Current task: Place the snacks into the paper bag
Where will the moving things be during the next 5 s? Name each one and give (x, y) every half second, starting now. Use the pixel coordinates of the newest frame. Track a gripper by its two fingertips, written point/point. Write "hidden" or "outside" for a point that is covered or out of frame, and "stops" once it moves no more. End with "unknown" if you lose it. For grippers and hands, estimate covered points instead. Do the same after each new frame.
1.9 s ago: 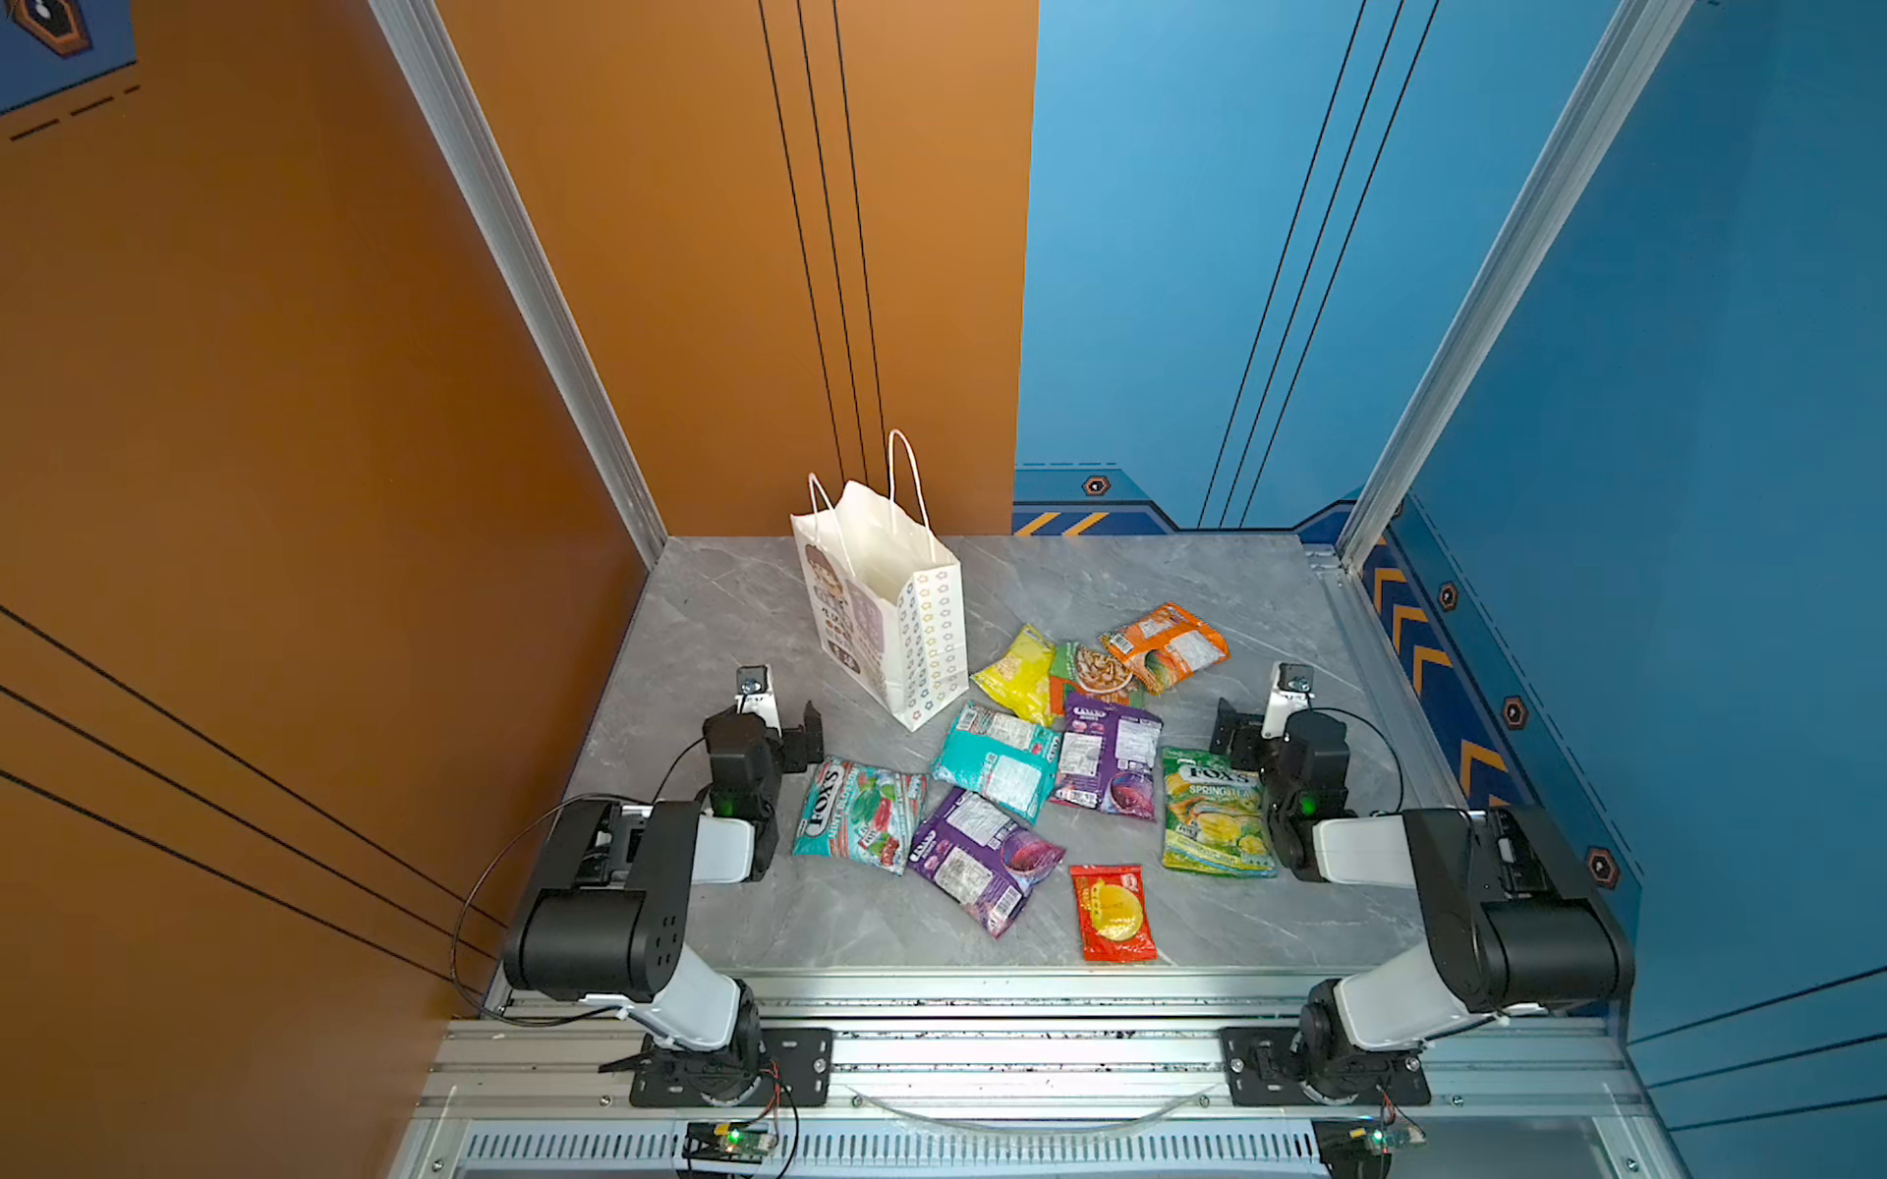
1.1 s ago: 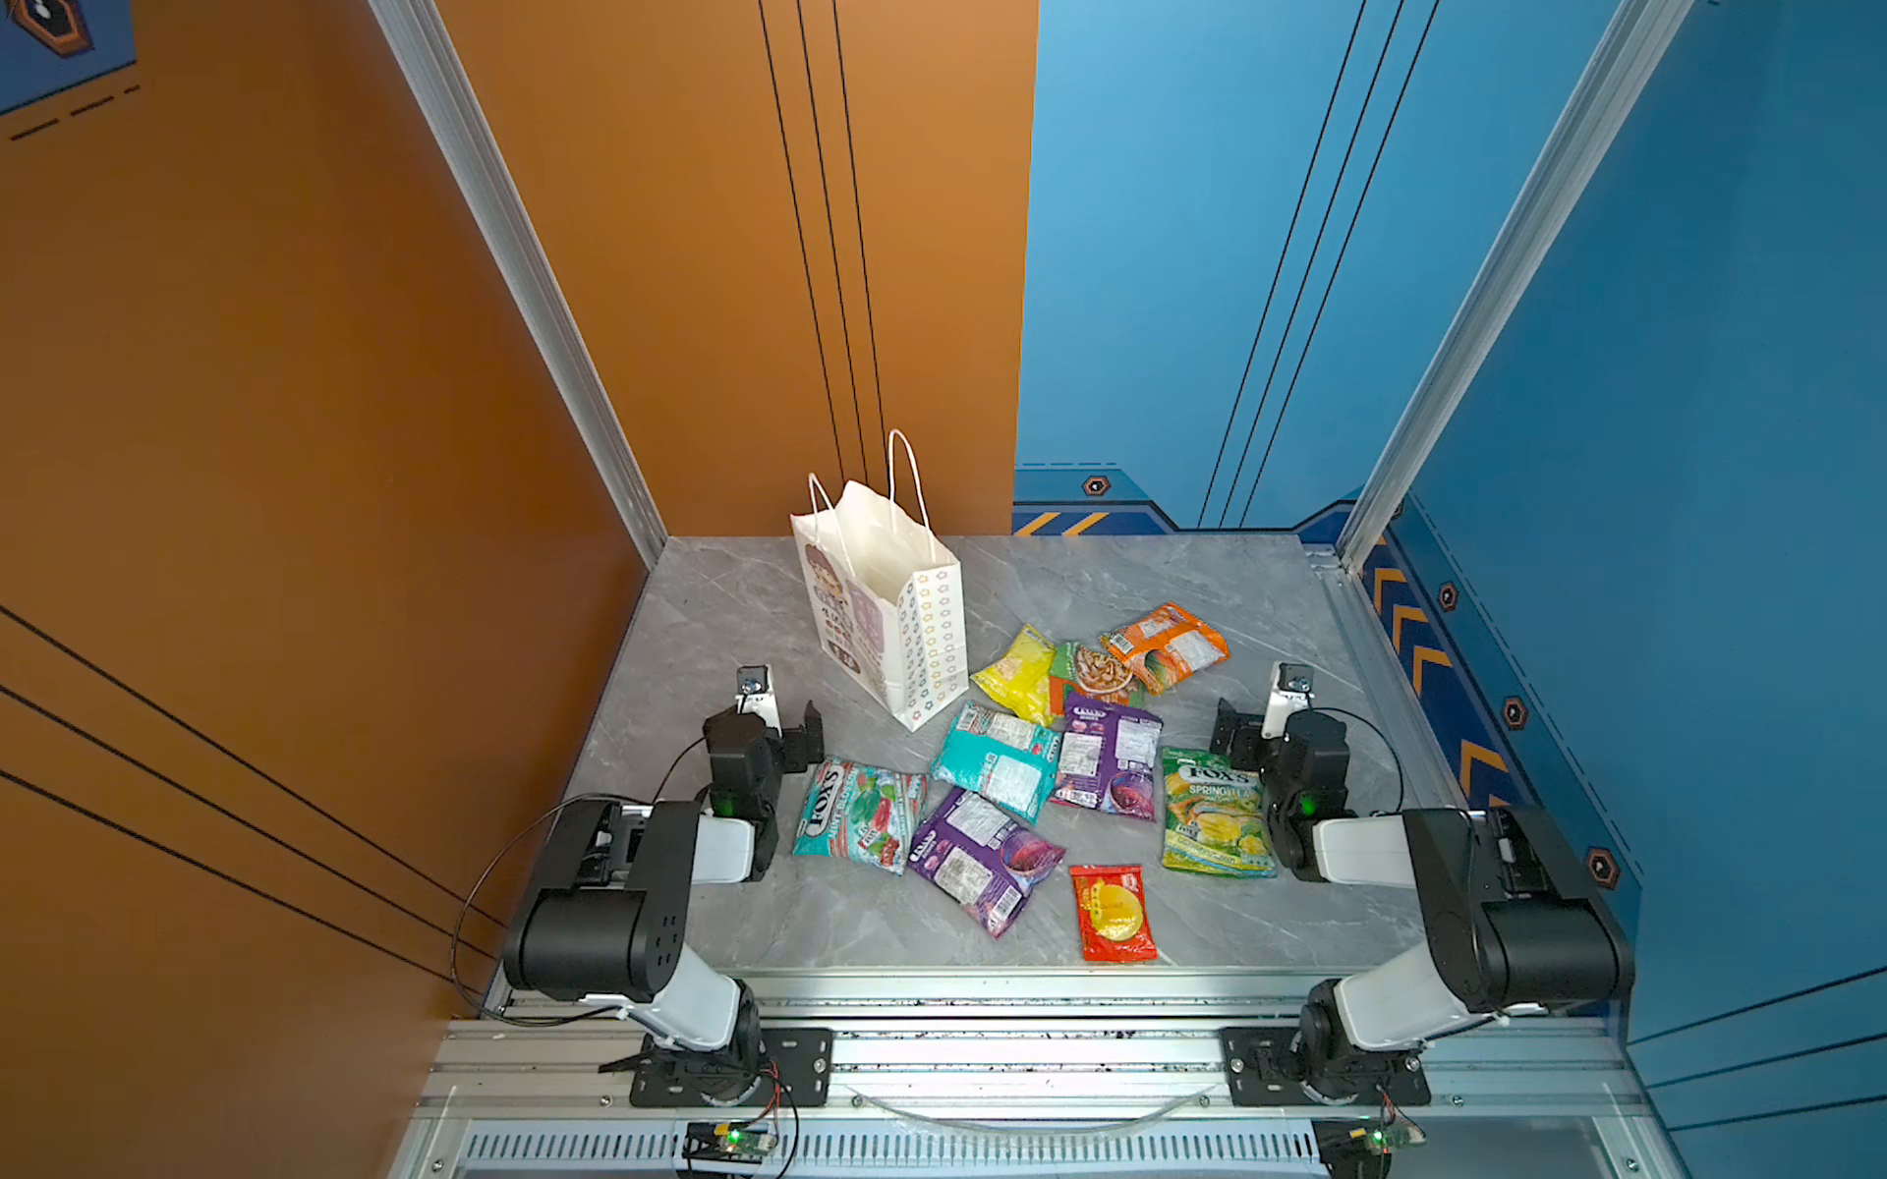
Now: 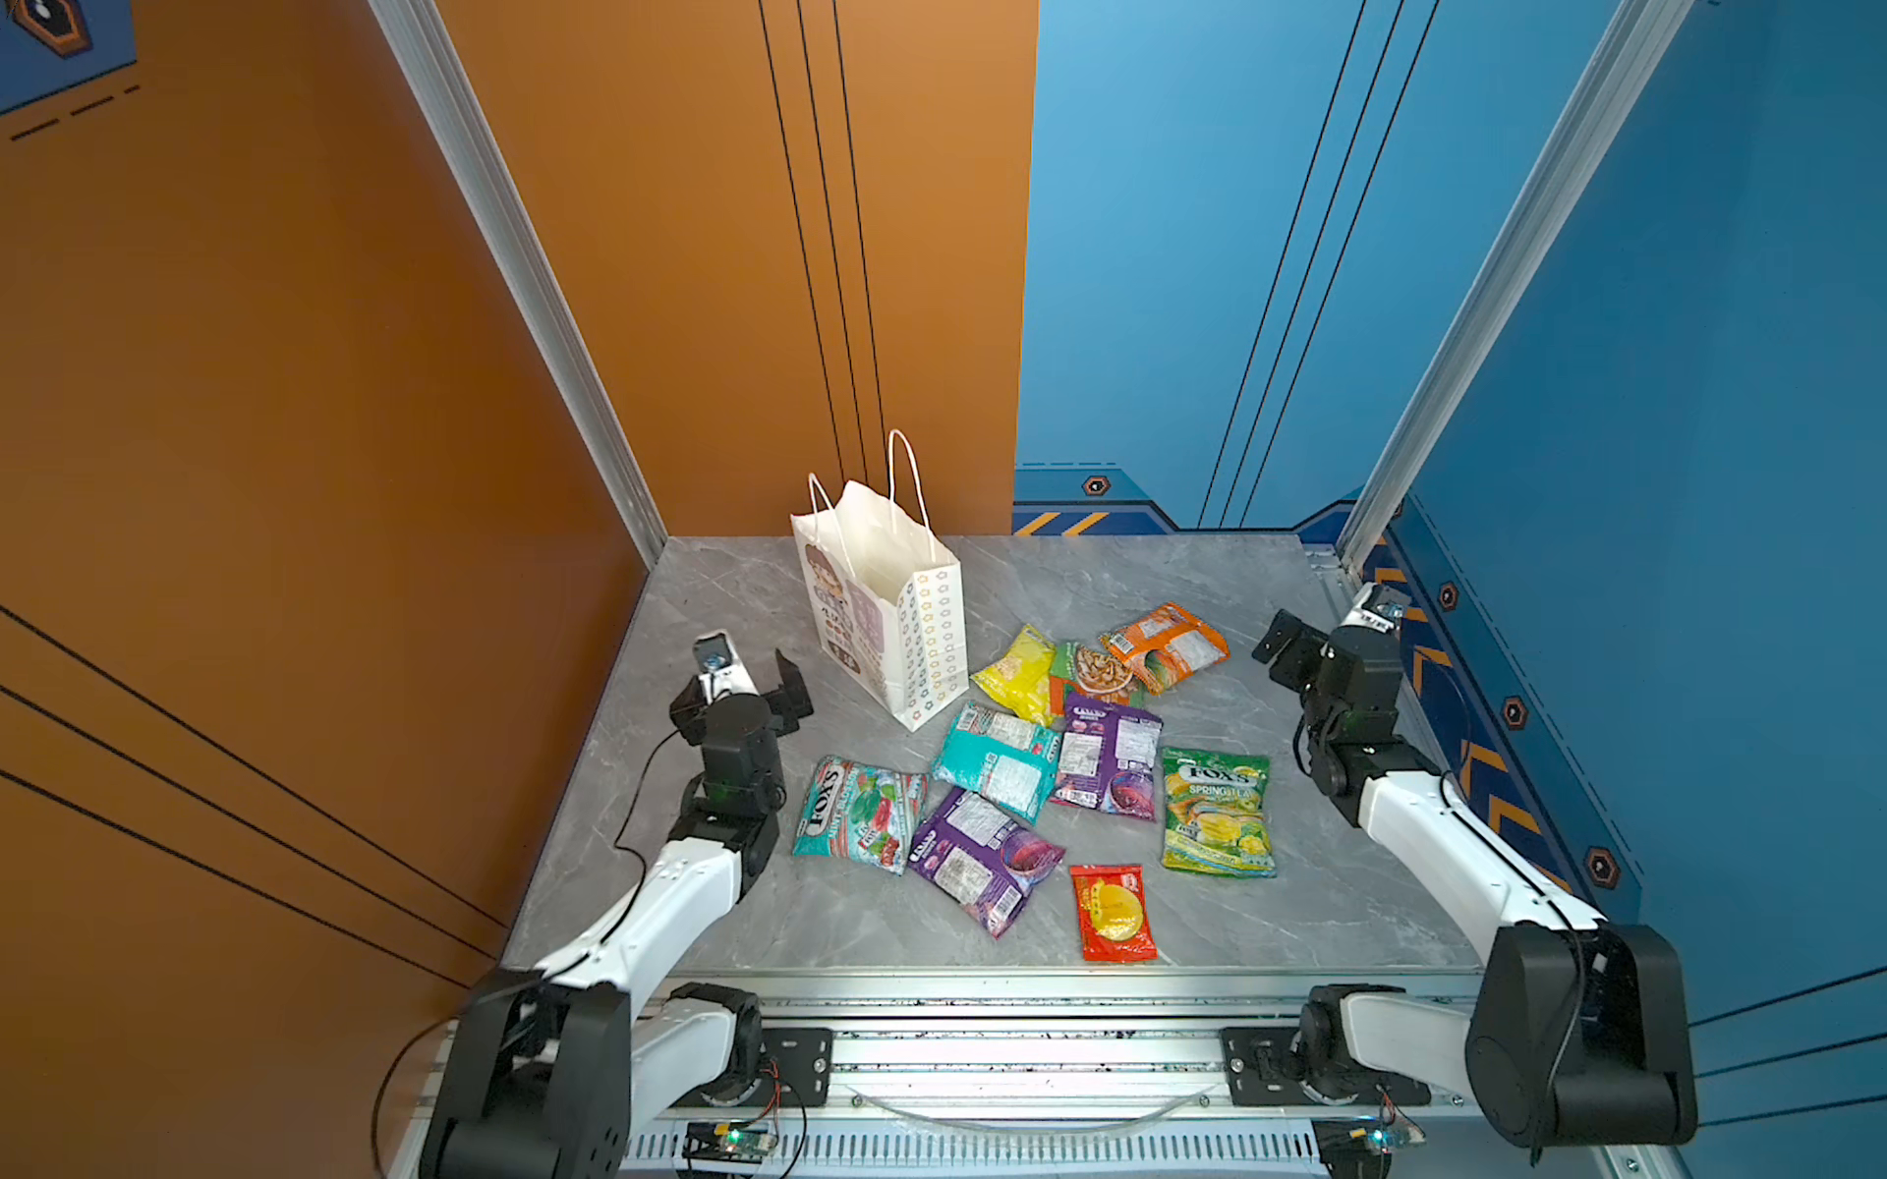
white paper bag: (882, 604) (882, 604) (882, 604) (882, 604) (882, 604) (884, 607) (882, 612) (862, 617) stops
robot's left gripper: (702, 679)/(777, 655) (682, 648)/(752, 611) (806, 608)/(864, 582) (827, 602)/(886, 580) (829, 583)/(873, 568) (838, 579)/(854, 573) (828, 565)/(828, 565) (804, 569)/(804, 569) (790, 583)/(791, 583) stops
robot's right gripper: (1278, 617)/(1348, 651) (1188, 628)/(1258, 648) (1160, 645)/(1231, 658) (1156, 651)/(1226, 662) (1153, 652)/(1223, 663) (1143, 658)/(1211, 668) (1093, 679)/(1148, 687) (940, 790)/(982, 795) (952, 777)/(994, 780) (1019, 847)/(1067, 847) (1004, 858)/(1045, 858)

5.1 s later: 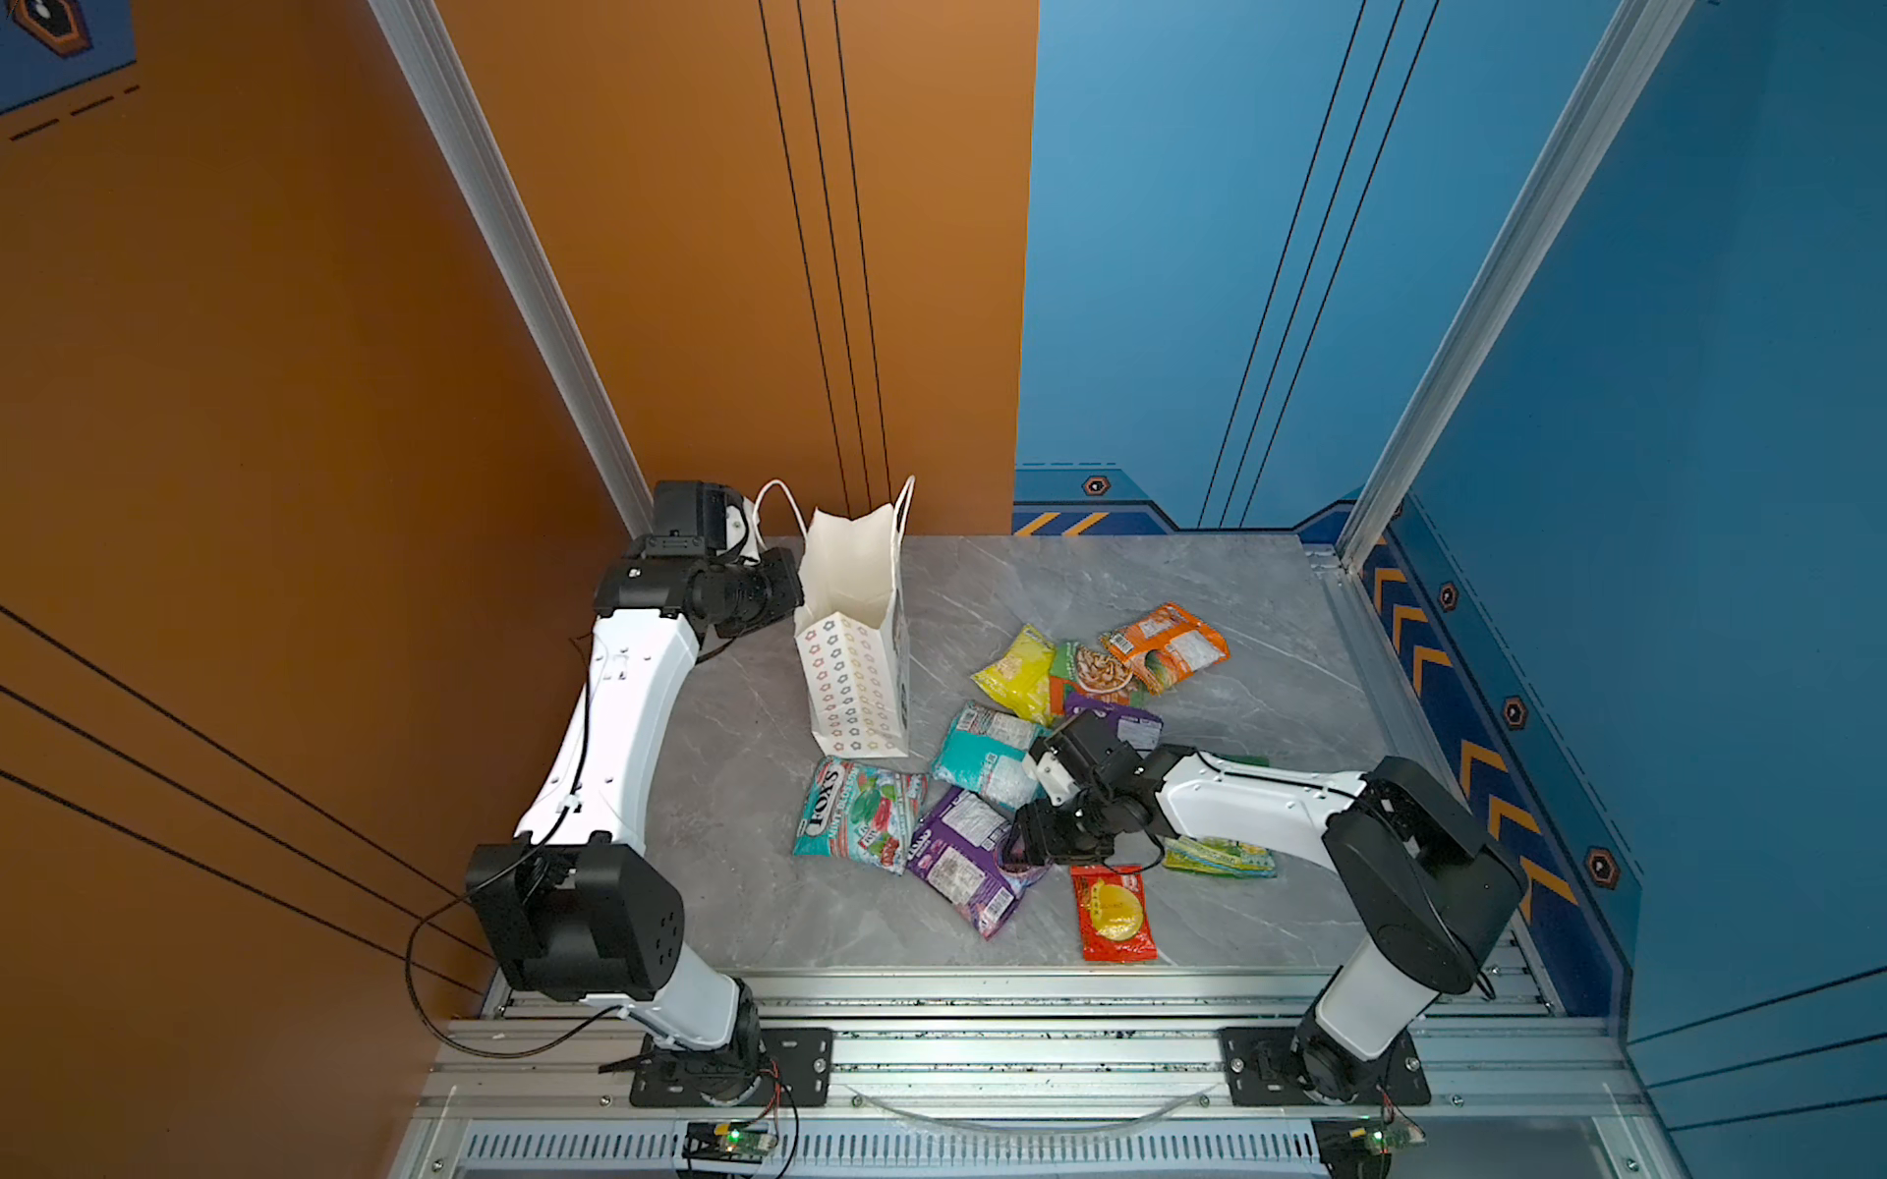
purple snack pouch: (979, 861) (976, 855) (976, 772) (982, 625) (882, 519) (852, 475) (882, 510) (882, 545) (875, 565) (868, 577) (870, 584)
robot's right gripper: (1005, 859)/(1042, 859) (1018, 847)/(1020, 847) (1011, 768)/(1015, 767) (1025, 637)/(1030, 636) (932, 532)/(937, 530) (882, 486)/(888, 485) (892, 523)/(898, 522) (891, 574)/(897, 572) (897, 577)/(903, 575) (873, 580)/(879, 579) (843, 566)/(881, 568)

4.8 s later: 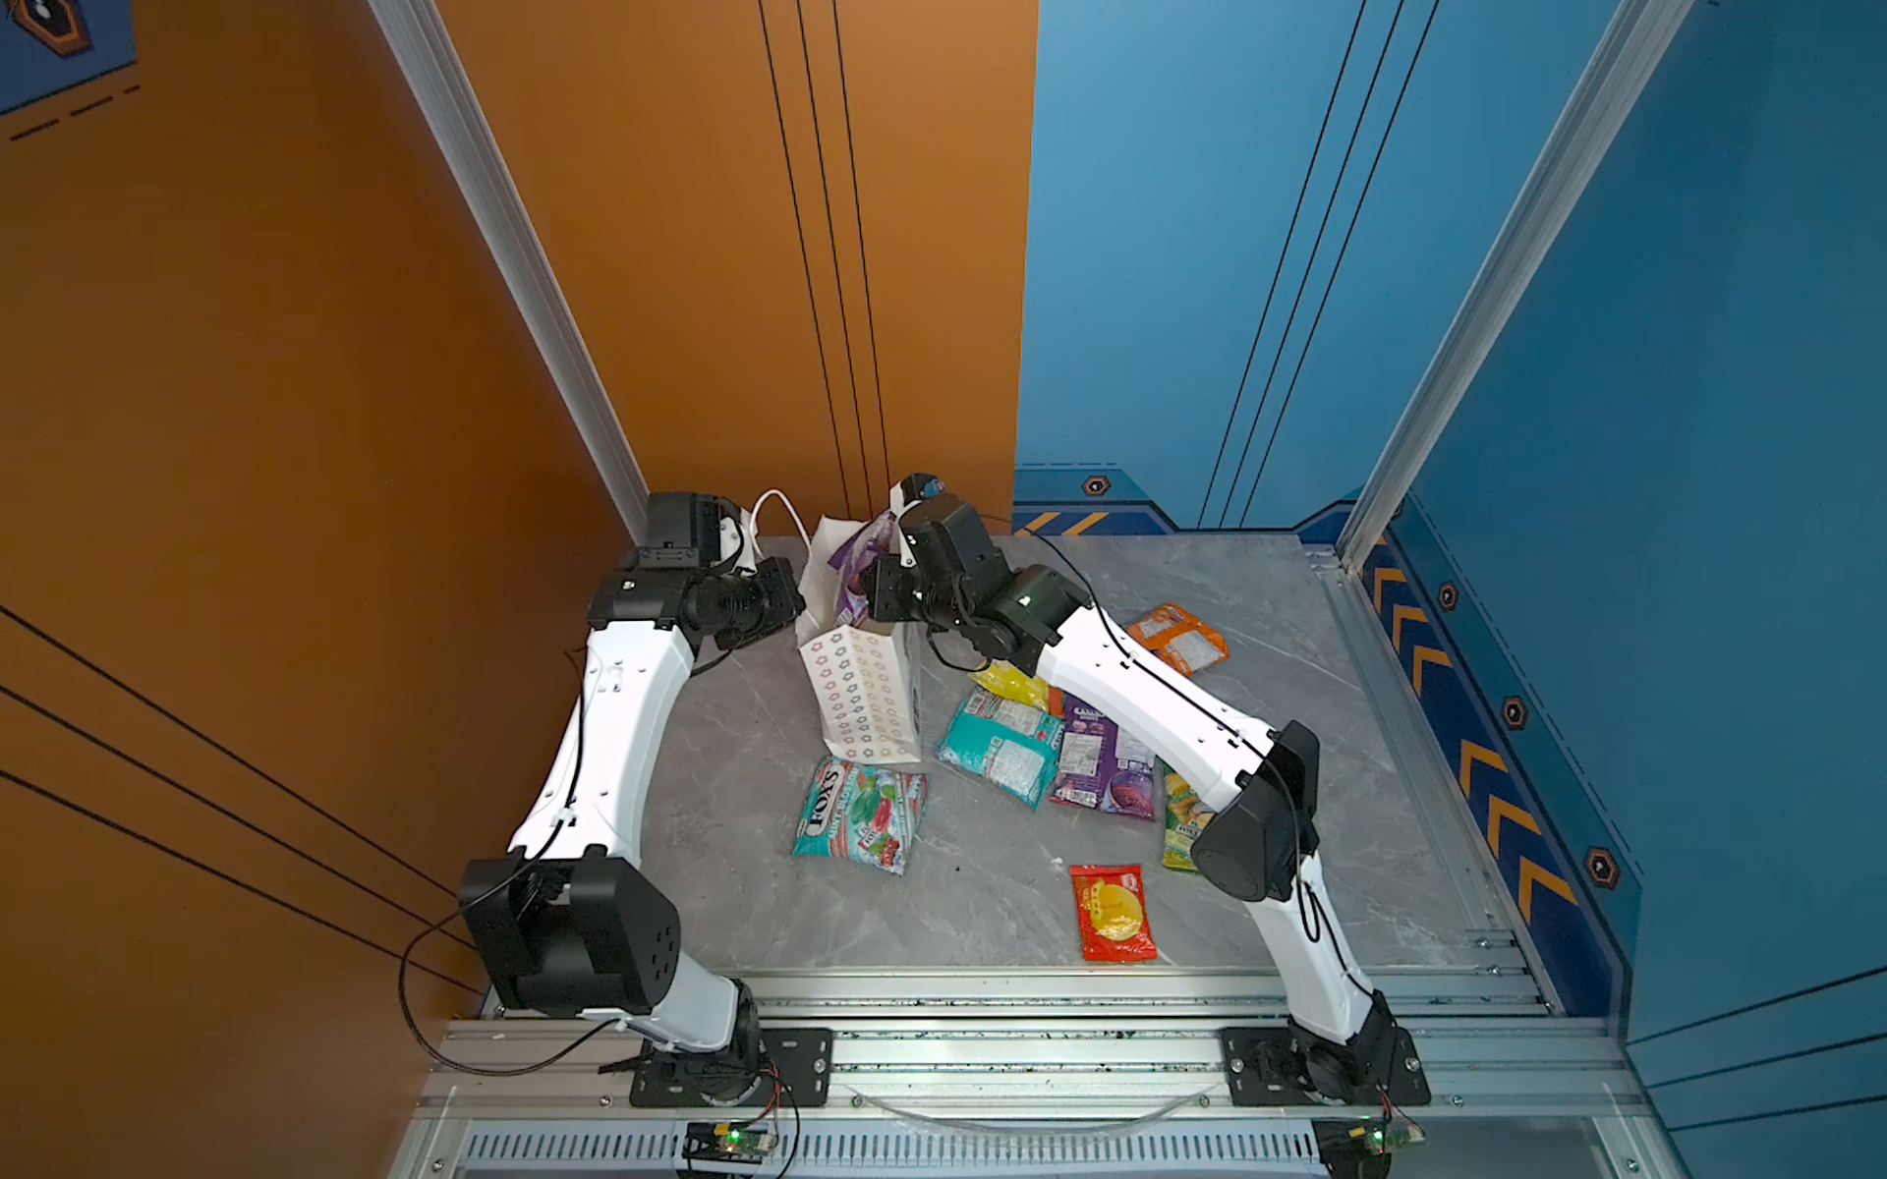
teal and red Fox's candy pouch: (858, 814) (858, 814) (858, 814) (858, 814) (858, 814) (860, 815) (864, 816) (926, 787) (944, 688) (962, 589) (952, 503)
robot's right gripper: (861, 577)/(876, 577) (887, 536)/(927, 539) (983, 718)/(1020, 717) (956, 794)/(999, 802) (909, 798)/(946, 811) (894, 787)/(926, 801) (918, 797)/(919, 798) (945, 753)/(946, 754) (996, 692)/(997, 692) (1030, 561)/(1031, 561) (973, 482)/(974, 482)

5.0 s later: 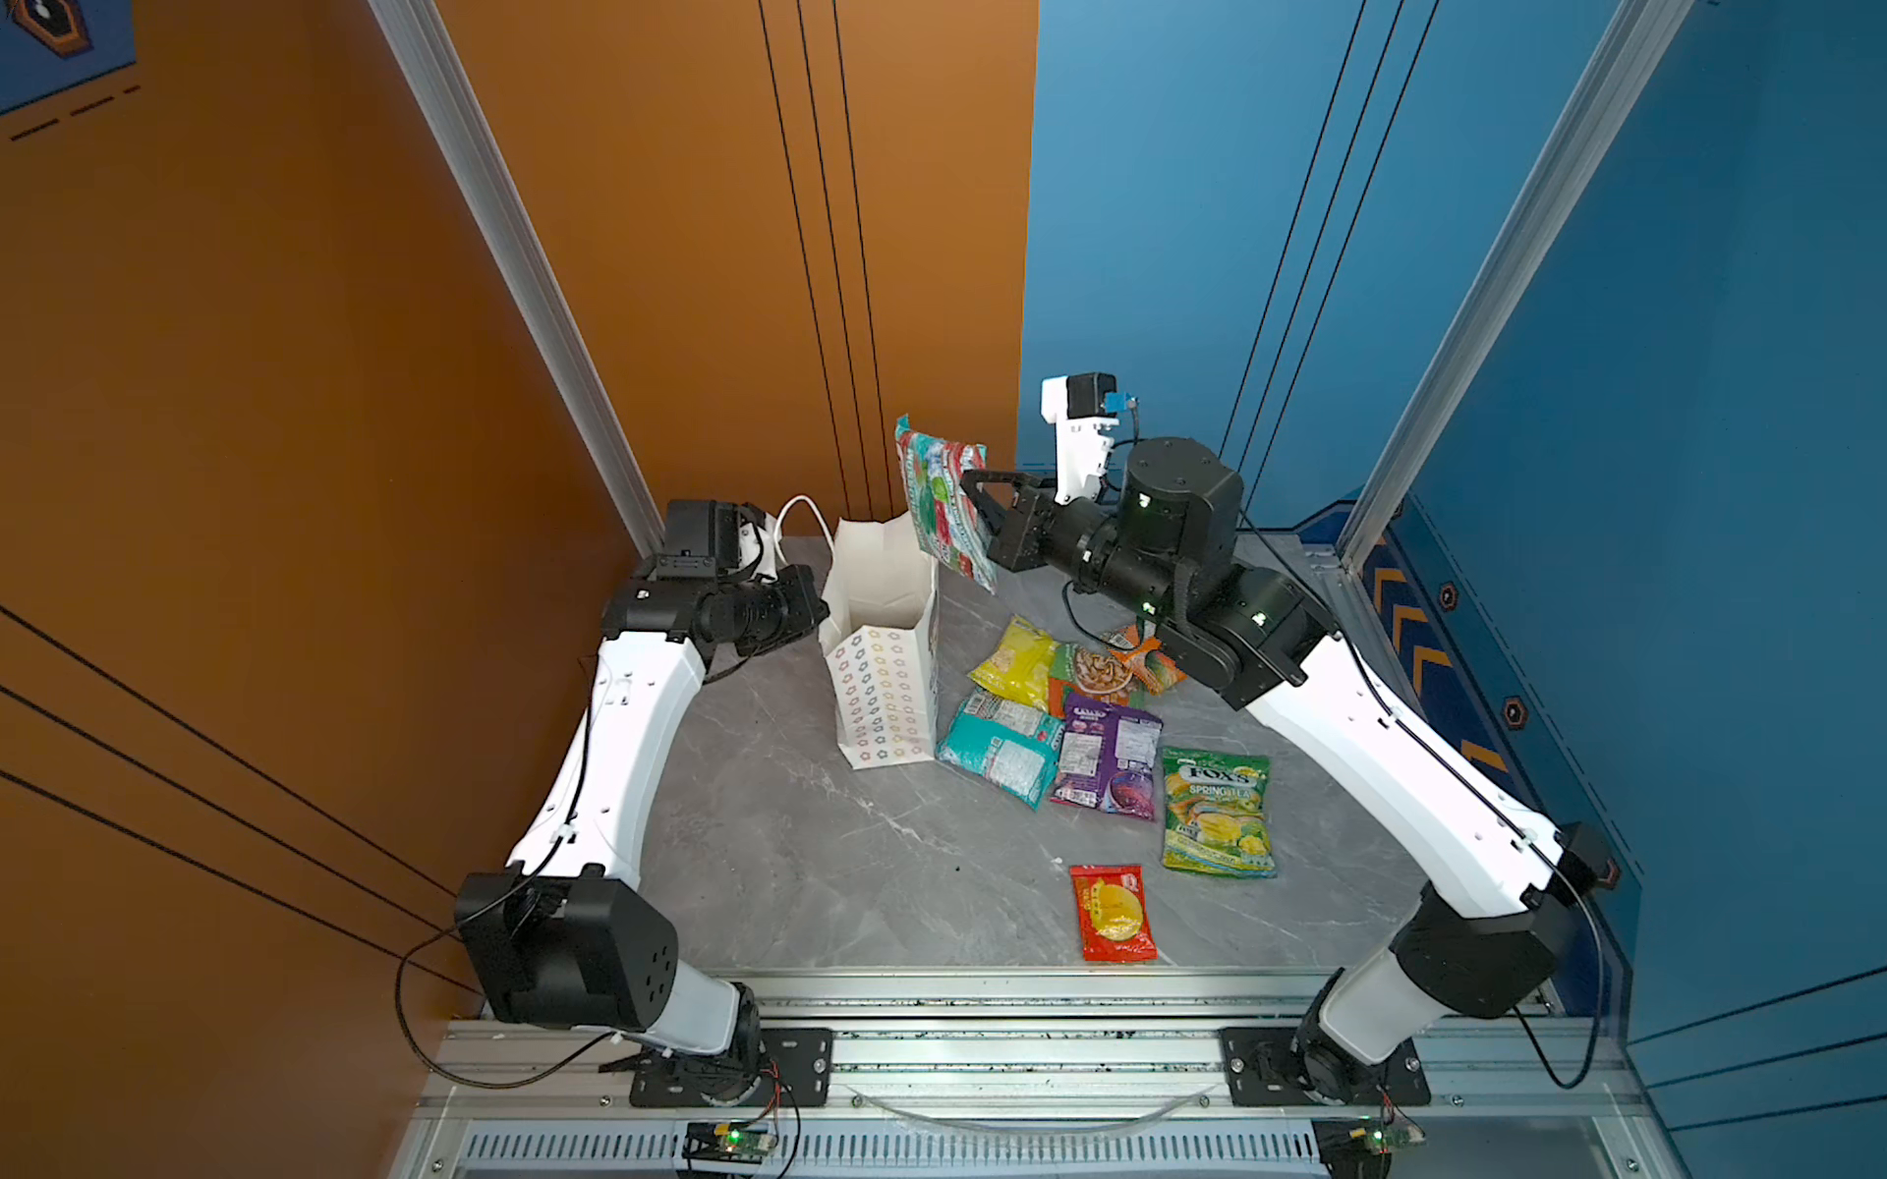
teal and red Fox's candy pouch: (943, 501) (904, 510) (878, 522) (885, 545) (892, 569) (888, 579) (880, 596) (879, 624) (873, 650) stops
robot's right gripper: (967, 480)/(968, 480) (892, 464)/(893, 464) (893, 491)/(894, 491) (892, 530)/(894, 530) (887, 547)/(888, 546) (867, 547)/(868, 547) (844, 554)/(845, 554) (841, 548)/(852, 550) (902, 519)/(931, 525) (1047, 603)/(1087, 611) (1121, 736)/(1172, 750)

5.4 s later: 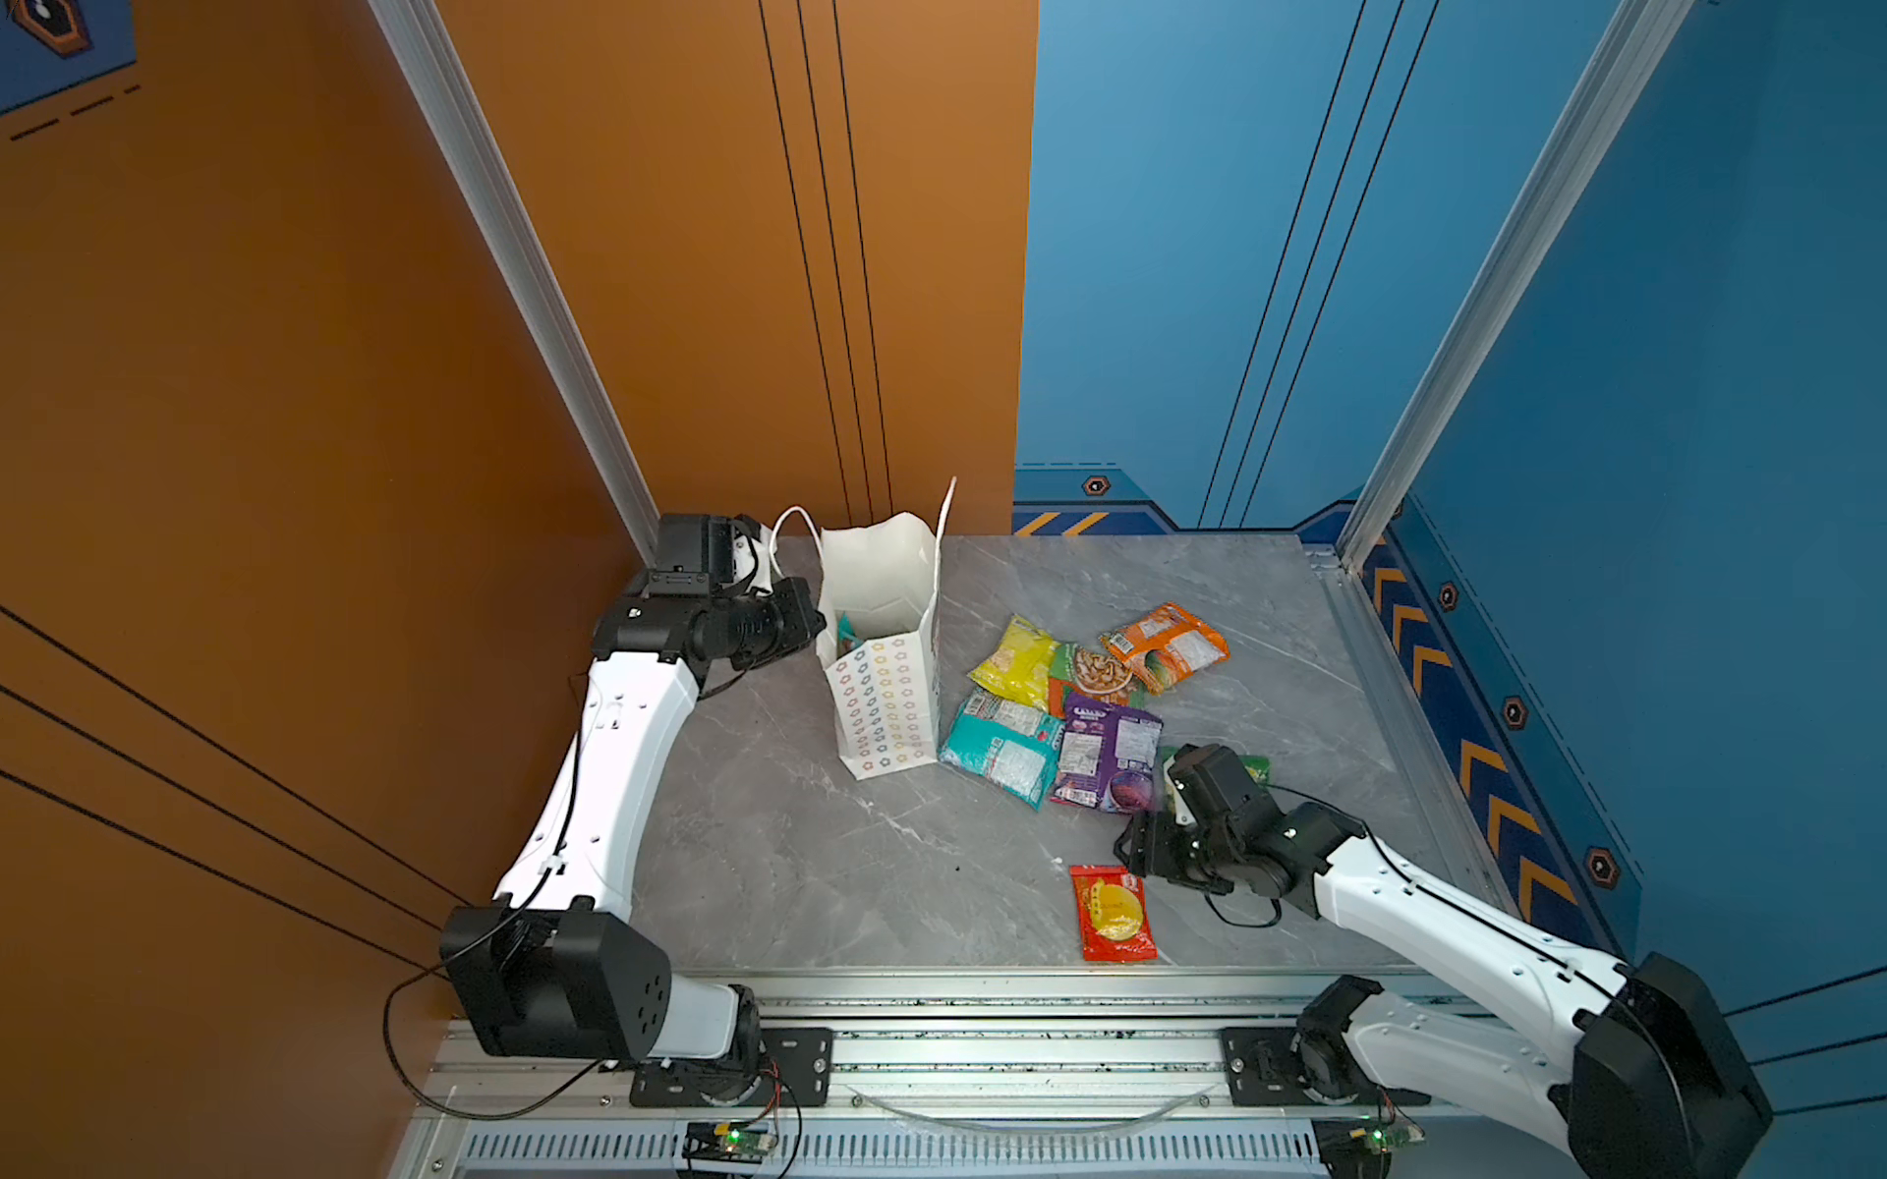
red and yellow snack packet: (1112, 911) (1112, 911) (1112, 911) (1108, 910) (1103, 896) (1089, 825) (1010, 686) (897, 577) (851, 552) (853, 574) (871, 595)
robot's right gripper: (1117, 849)/(1166, 862) (1122, 850)/(1168, 868) (1119, 875)/(1159, 890) (1109, 893)/(1137, 901) (1110, 881)/(1113, 882) (1101, 794)/(1103, 795) (1028, 640)/(1030, 640) (907, 539)/(908, 539) (859, 511)/(861, 510) (857, 536)/(859, 535) (887, 571)/(889, 571)

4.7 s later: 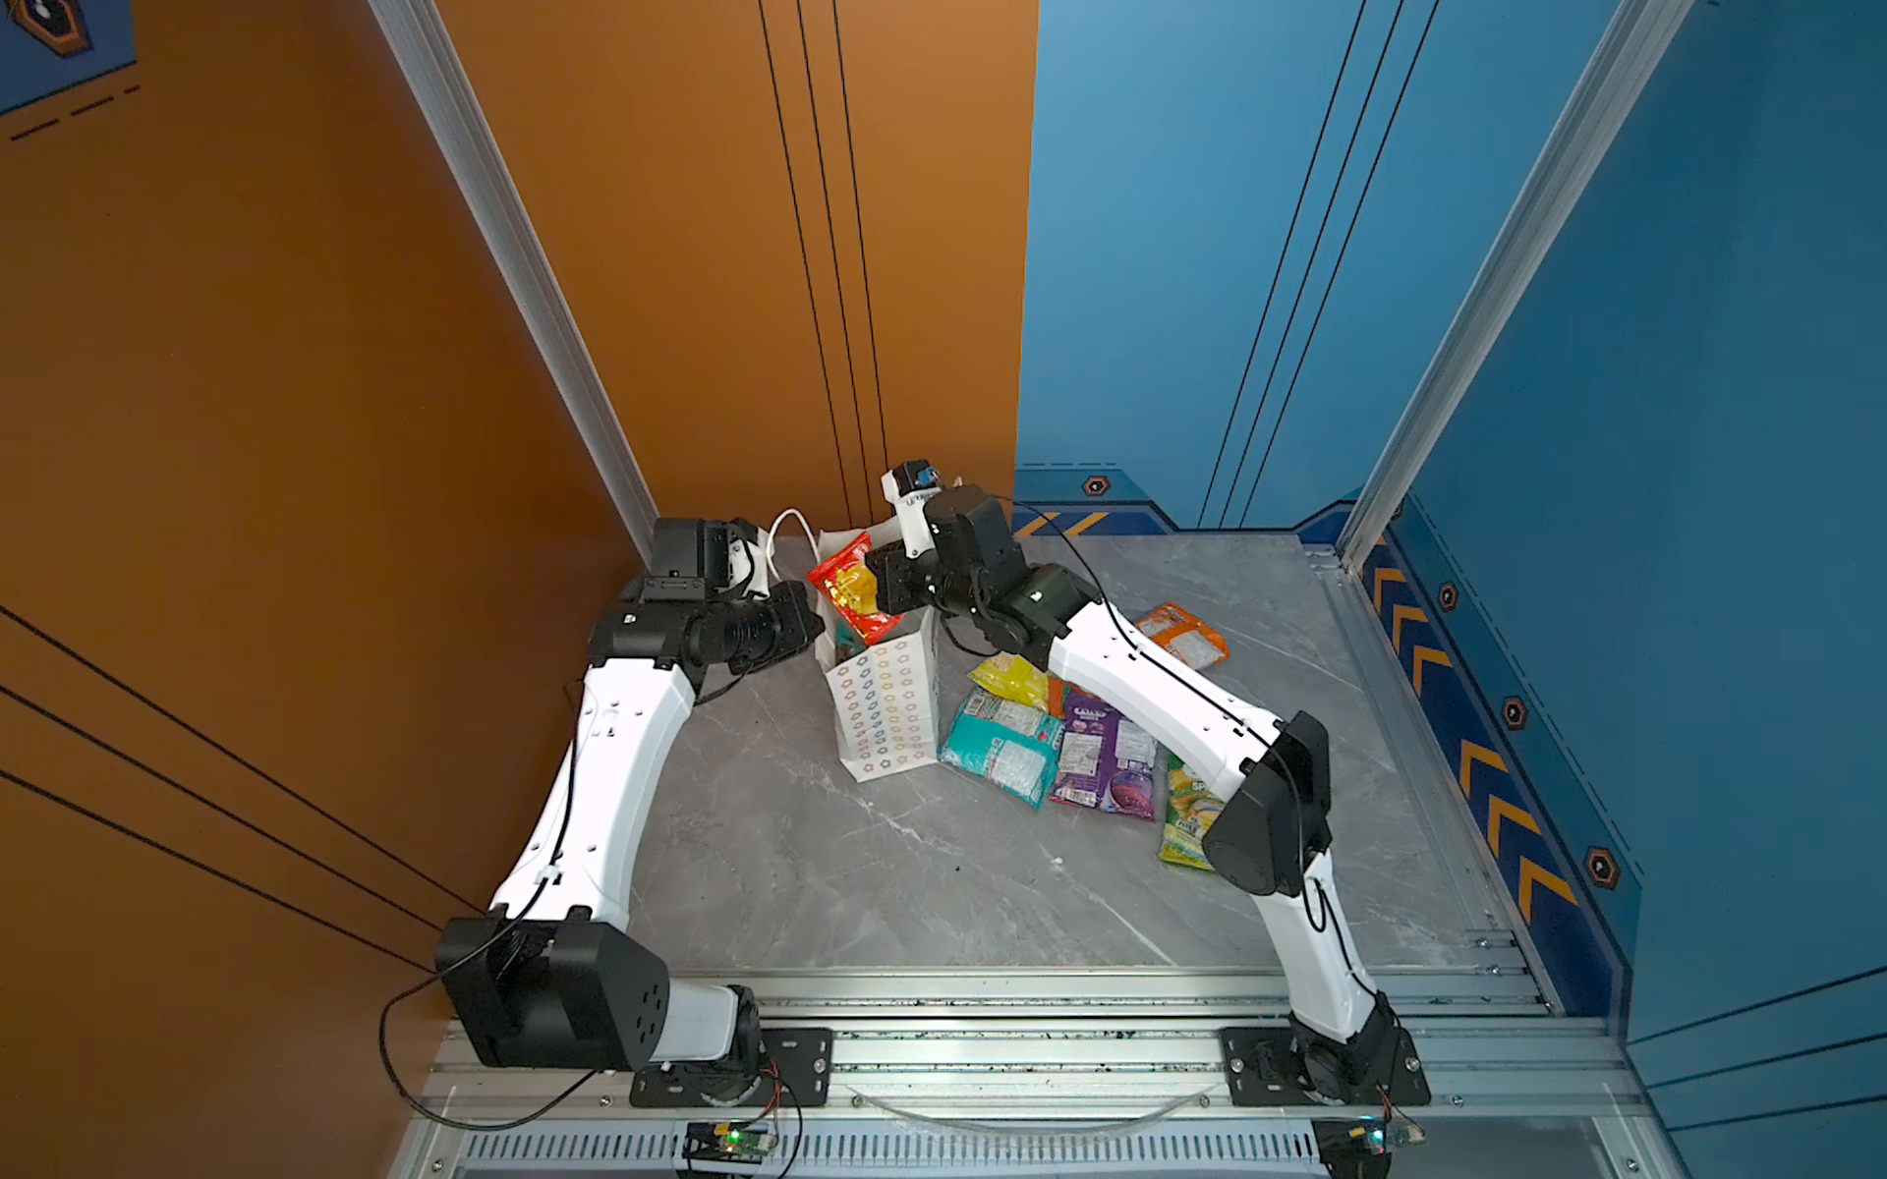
red and yellow snack packet: (858, 589) (878, 601) (876, 637) (876, 648) hidden hidden hidden hidden hidden hidden hidden
purple snack pouch: (1109, 758) (1109, 758) (1109, 758) (1109, 758) (1109, 758) (1109, 758) (1109, 758) (1109, 758) (1107, 754) (1119, 739) (1137, 687)
robot's right gripper: (868, 557)/(870, 556) (894, 572)/(896, 571) (889, 614)/(891, 613) (880, 626)/(894, 618) (931, 617)/(953, 605) (1130, 693)/(1159, 702) (1145, 736)/(1186, 761) (1129, 738)/(1166, 764) (1110, 738)/(1138, 760) (1122, 726)/(1125, 728) (1138, 677)/(1141, 678)

